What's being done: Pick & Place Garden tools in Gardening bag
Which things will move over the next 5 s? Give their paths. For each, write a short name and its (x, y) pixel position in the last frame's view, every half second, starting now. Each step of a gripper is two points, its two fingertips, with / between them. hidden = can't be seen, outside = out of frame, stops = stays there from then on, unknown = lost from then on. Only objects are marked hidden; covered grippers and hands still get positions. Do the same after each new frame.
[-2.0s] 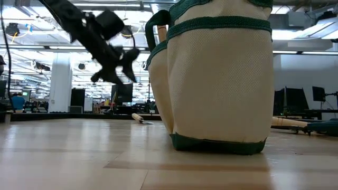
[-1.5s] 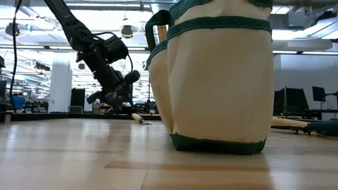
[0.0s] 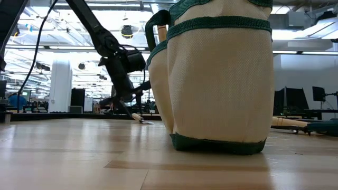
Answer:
small trowel with wooden handle: (142, 119) (137, 120) (134, 110) (130, 70) (121, 29) (108, 4) hidden hidden (127, 3) (139, 6) (154, 10)
left gripper: (132, 119)/(140, 113) (132, 121)/(138, 117) (133, 107)/(140, 106) (129, 62)/(136, 60) (127, 34)/(135, 31) outside outside outside outside outside outside

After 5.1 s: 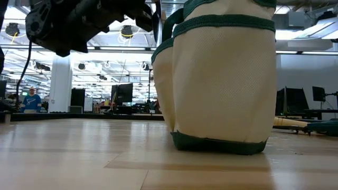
small trowel with wooden handle: (157, 11) (156, 12) (163, 18) (169, 35) (171, 38) (172, 42) (168, 46) (158, 50) stops
left gripper: outside outside outside (167, 0)/(174, 0) (172, 1)/(179, 1) (177, 3)/(183, 1) (172, 0)/(185, 9) (163, 0)/(185, 16) outside outside outside

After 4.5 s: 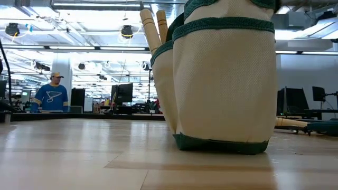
garden tool with wooden handle: (275, 122) (275, 122) (275, 122) (275, 122) (275, 122) (275, 122) (276, 122) (277, 117) (276, 103) (276, 95) hidden
right gripper: outside outside (320, 99)/(335, 95) (307, 102)/(319, 102) (310, 95)/(322, 100) (306, 101)/(320, 107) (299, 114)/(317, 118) (292, 116)/(309, 118) (281, 101)/(293, 103) (275, 93)/(284, 94) outside

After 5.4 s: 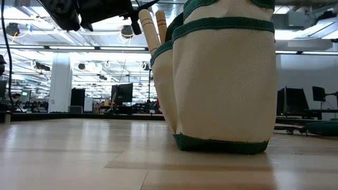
left gripper: (160, 0)/(156, 0) (158, 0)/(154, 0) outside outside outside outside outside outside outside (172, 23)/(171, 19) (173, 23)/(172, 19)

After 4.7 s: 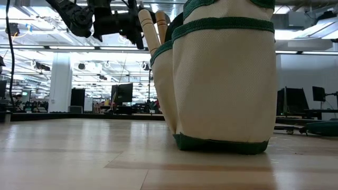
left gripper: (172, 23)/(171, 19) (173, 23)/(172, 18) (173, 22)/(172, 18) (173, 22)/(172, 18) (171, 27)/(169, 16) (170, 30)/(167, 14) stops
right gripper: outside outside (169, 16)/(183, 20) (168, 18)/(179, 21) outside outside outside (253, 6)/(261, 10) (252, 13)/(260, 17) (251, 19)/(259, 22) (251, 22)/(260, 24)

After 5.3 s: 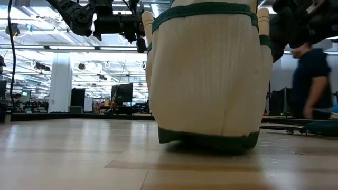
left gripper: (170, 32)/(167, 17) (170, 32)/(168, 20) (170, 32)/(168, 19) (168, 29)/(166, 18) (160, 19)/(159, 15) (147, 22)/(146, 19) (130, 31)/(129, 29) (124, 49)/(123, 47) (117, 70)/(117, 68) (118, 72)/(118, 70) (119, 69)/(119, 67)
right gripper: (250, 22)/(261, 24) (253, 23)/(264, 25) (251, 18)/(264, 23) (263, 27)/(277, 36) (301, 67)/(313, 84) (328, 97)/(337, 107) (336, 112)/(337, 115) (315, 82)/(322, 88) outside outside (175, 45)/(185, 34)

